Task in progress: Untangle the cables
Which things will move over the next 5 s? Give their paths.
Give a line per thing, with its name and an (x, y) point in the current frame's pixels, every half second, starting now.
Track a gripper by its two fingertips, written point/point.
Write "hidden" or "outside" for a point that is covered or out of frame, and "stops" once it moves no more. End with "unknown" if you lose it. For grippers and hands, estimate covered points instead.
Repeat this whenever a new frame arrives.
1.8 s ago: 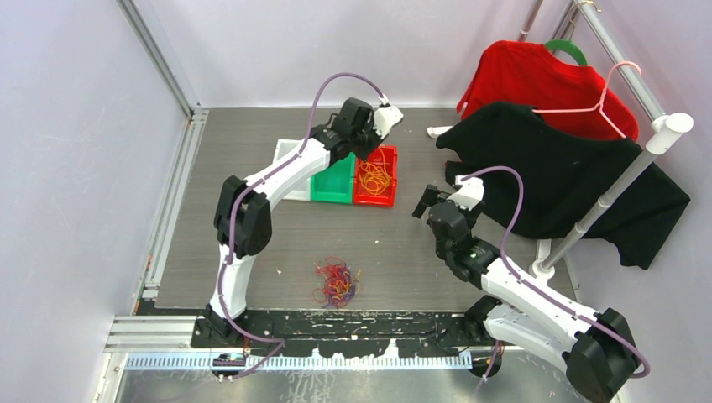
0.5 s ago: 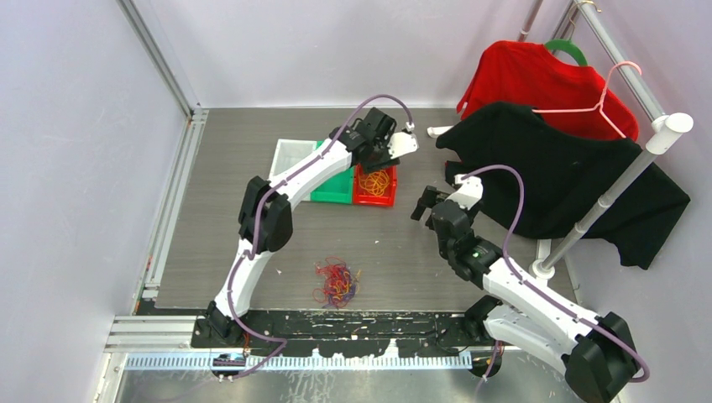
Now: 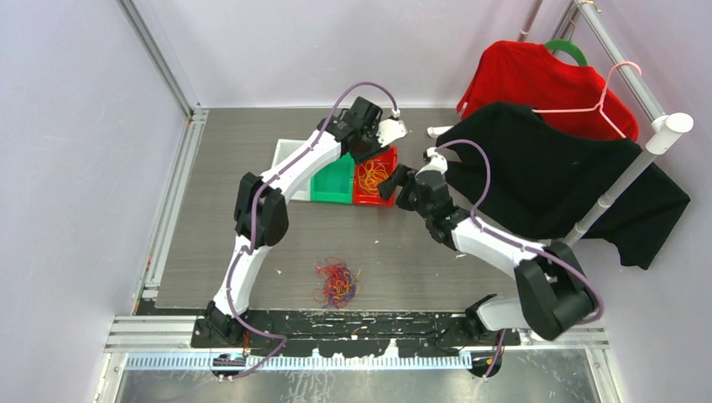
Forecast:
orange cable: (339, 285) (339, 285) (339, 285) (339, 285) (339, 285) (339, 285) (339, 285) (339, 285) (339, 285) (343, 282) (349, 268)
red cable: (335, 282) (335, 282) (335, 282) (335, 282) (335, 282) (335, 282) (335, 282) (335, 282) (335, 282) (337, 280) (341, 267)
purple cable: (342, 286) (342, 286) (342, 286) (342, 286) (342, 286) (342, 286) (342, 286) (342, 286) (342, 286) (344, 283) (350, 269)
robot's left gripper: (362, 147)/(367, 159) (370, 153)/(375, 162) (365, 149)/(374, 163) (364, 144)/(374, 162) (329, 128)/(345, 155) (298, 185)/(312, 211) (294, 204)/(305, 230) (304, 228)/(310, 248) (314, 244)/(320, 261) (318, 260)/(320, 265) (303, 267)/(303, 267)
robot's right gripper: (380, 185)/(403, 192) (379, 174)/(380, 174) (371, 166)/(371, 166) (377, 169)/(377, 169) (370, 170)/(371, 170) (374, 174)/(374, 174) (368, 155)/(377, 158) (361, 240)/(377, 237) (353, 271)/(365, 267) (360, 266)/(360, 266) (368, 238)/(368, 238)

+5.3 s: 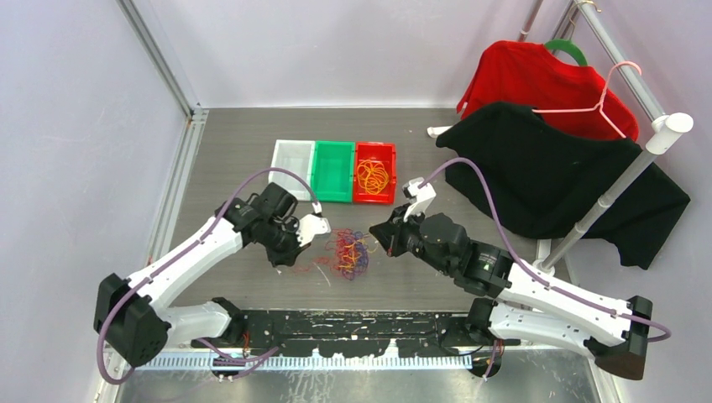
orange cable: (352, 254) (333, 264) (318, 274) (309, 282) (316, 275) (319, 267) (320, 261) (319, 258) (318, 253) (319, 240) (328, 228)
red cable: (343, 253) (324, 265) (309, 275) (301, 283) (306, 276) (307, 276) (309, 275) (311, 270) (312, 269) (315, 274) (326, 268)
purple cable: (354, 255) (335, 264) (319, 272) (312, 280) (317, 275) (319, 271) (321, 269) (324, 270) (325, 273) (327, 278) (339, 271)
robot's left gripper: (293, 263)/(293, 263) (294, 221)/(300, 249) (301, 226)/(305, 250) (307, 231)/(308, 252) (309, 245)/(309, 247) (310, 240)/(310, 241) (311, 238)/(312, 239) (314, 234)/(314, 235) (317, 224)/(317, 225) (320, 204)/(320, 204) (315, 182)/(315, 183)
robot's right gripper: (371, 228)/(371, 228) (343, 230)/(344, 230) (315, 245)/(315, 244) (310, 251)/(310, 251) (308, 252)/(308, 252) (315, 245)/(322, 234) (322, 234)/(337, 221) (314, 238)/(329, 224) (302, 243)/(316, 230) (307, 249)/(323, 238) (340, 246)/(359, 239)

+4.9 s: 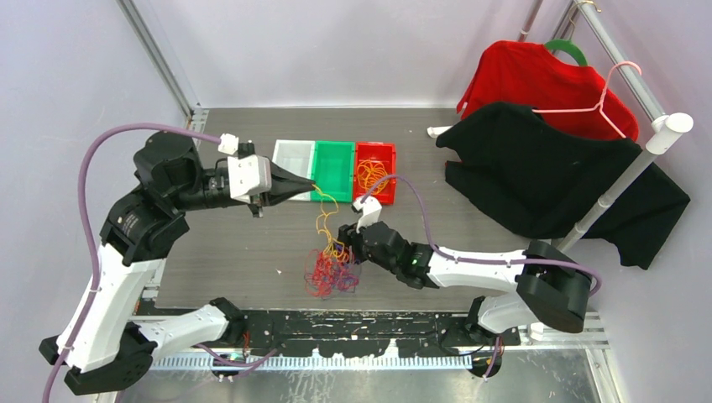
orange cable: (328, 226) (327, 232) (326, 230) (326, 220) (325, 201) (317, 166) (288, 115) (254, 82) (254, 91) (282, 114) (291, 123)
red cable: (327, 273) (323, 257) (322, 261) (325, 256) (344, 255) (350, 256) (350, 255) (349, 254) (348, 255) (356, 262) (355, 263)
purple cable: (339, 274) (338, 264) (338, 265) (343, 264) (353, 260) (355, 254) (353, 249) (339, 232) (338, 233) (352, 251) (359, 259)
robot's left gripper: (316, 184)/(317, 185) (318, 197)/(318, 198) (317, 195)/(317, 196) (318, 193)/(318, 194) (303, 162)/(304, 163) (293, 114)/(294, 115) (244, 19)/(245, 21) outside outside (265, 41)/(266, 42) (270, 52)/(271, 53)
robot's right gripper: (332, 246)/(349, 238) (348, 227)/(375, 215) (335, 247)/(354, 223) (307, 235)/(326, 216) (340, 258)/(358, 246) (342, 263)/(361, 252) (352, 263)/(355, 261) (350, 262)/(351, 262) (345, 262)/(358, 256) (319, 235)/(344, 212) (316, 232)/(338, 206)

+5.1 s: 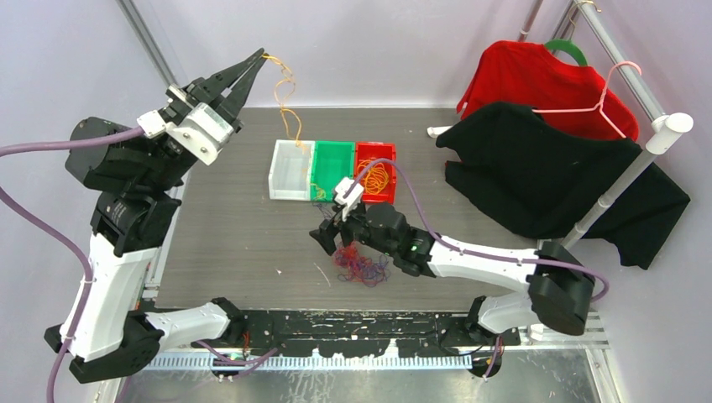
orange cable: (291, 124) (285, 120) (277, 116) (276, 116) (277, 117) (276, 114) (275, 112) (272, 98) (283, 102) (338, 144) (369, 170)
robot's left gripper: (267, 50)/(268, 51) (256, 47)/(257, 48) (237, 36)/(239, 37) (241, 38)/(242, 39) (242, 39)/(243, 40) (239, 38)/(240, 39) (238, 38)/(239, 39) (215, 10)/(217, 11) (250, 30)/(251, 32) (336, 101)/(337, 102) (370, 111)/(370, 112)
robot's right gripper: (311, 231)/(332, 207) (315, 209)/(315, 209) (325, 226)/(327, 224) (320, 229)/(340, 211) (314, 226)/(329, 205) (307, 223)/(311, 217) (322, 230)/(322, 230) (347, 242)/(347, 242) (349, 242)/(350, 242) (351, 241)/(364, 234) (397, 217)/(416, 219)

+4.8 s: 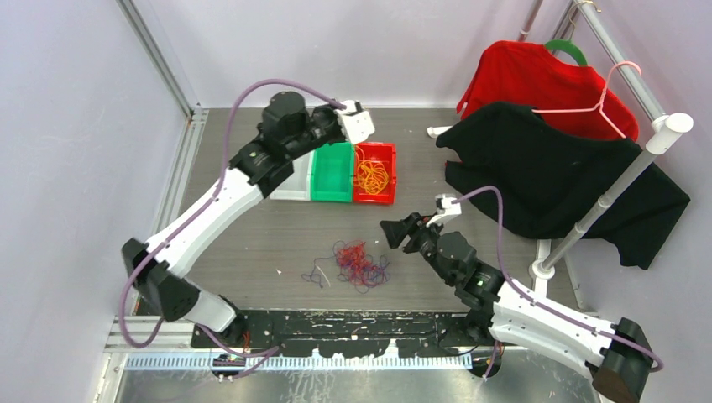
orange cable: (367, 169) (373, 173) (374, 174) (375, 175) (374, 184) (373, 195) (373, 192) (374, 186) (372, 178) (371, 173) (373, 173)
robot's left gripper: (360, 107)/(361, 108) (382, 101)/(382, 102) (382, 94)/(382, 95) (370, 118)/(370, 119) (371, 144)/(371, 145) (375, 153)/(375, 154) (374, 153)/(374, 155) (365, 152)/(367, 161) (345, 142)/(351, 157) (297, 126)/(307, 142) (280, 137)/(290, 151)
robot's right gripper: (382, 222)/(399, 220) (406, 216)/(427, 219) (409, 218)/(430, 221) (411, 217)/(433, 221) (411, 214)/(431, 220) (408, 210)/(430, 218) (380, 220)/(404, 220) (378, 217)/(379, 217) (379, 176)/(379, 176) (377, 178)/(377, 178) (375, 179)/(384, 178)

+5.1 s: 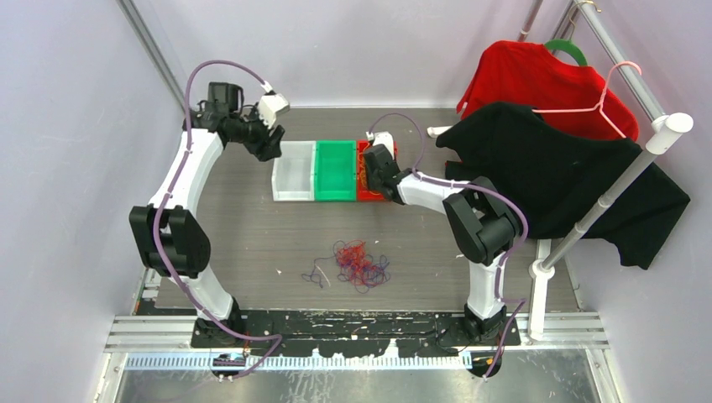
robot's left gripper: (270, 141)/(281, 154) (259, 147)/(270, 158) (258, 162)/(267, 169) (264, 174)/(270, 178) (278, 186)/(280, 189) (280, 183)/(284, 188) (295, 197)/(303, 213) (320, 234)/(327, 243) (340, 242)/(342, 254) (348, 244)/(345, 259) (347, 248)/(347, 249)
robot's right gripper: (375, 180)/(387, 178) (375, 171)/(391, 170) (367, 143)/(384, 141) (376, 158)/(378, 157) (390, 171)/(391, 171) (393, 160)/(414, 159) (380, 178)/(405, 176) (359, 248)/(370, 246) (366, 249)/(369, 249) stops

